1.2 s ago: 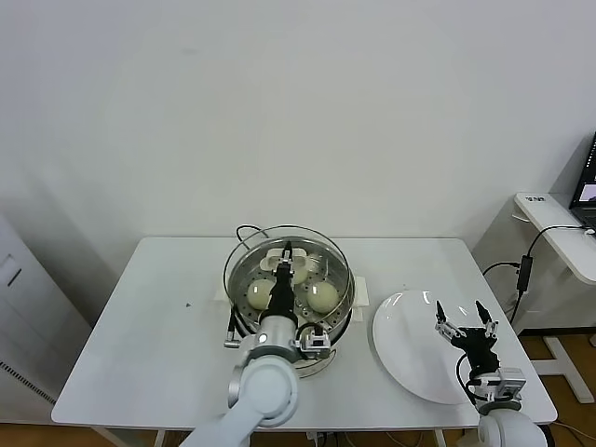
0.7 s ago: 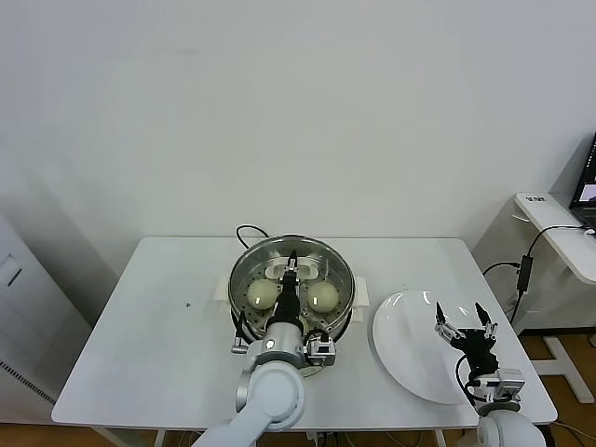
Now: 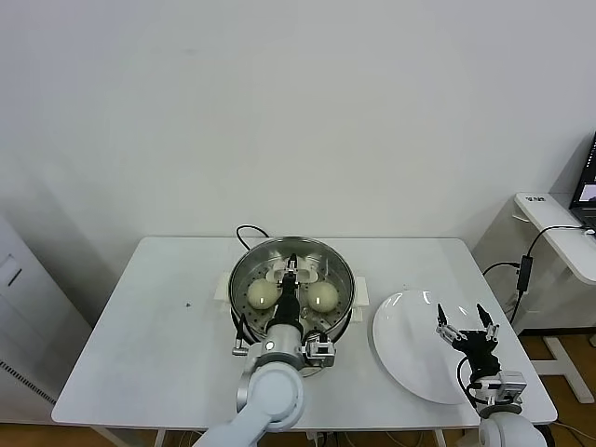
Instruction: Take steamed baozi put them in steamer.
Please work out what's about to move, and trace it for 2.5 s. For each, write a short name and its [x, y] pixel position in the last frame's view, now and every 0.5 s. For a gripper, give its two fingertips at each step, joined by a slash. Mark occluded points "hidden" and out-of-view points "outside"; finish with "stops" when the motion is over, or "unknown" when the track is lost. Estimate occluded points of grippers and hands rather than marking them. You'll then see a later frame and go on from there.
robot's left gripper: [291, 255]/[291, 259] [289, 251]/[296, 274] [258, 226]/[289, 259] [162, 244]/[200, 255] [143, 287]/[178, 294] [155, 313]/[188, 318]
robot's right gripper: [482, 307]/[445, 305] [480, 304]/[443, 303] [476, 301]/[439, 300] [471, 300]/[434, 300] [465, 306]/[429, 306] [461, 312]/[426, 312]

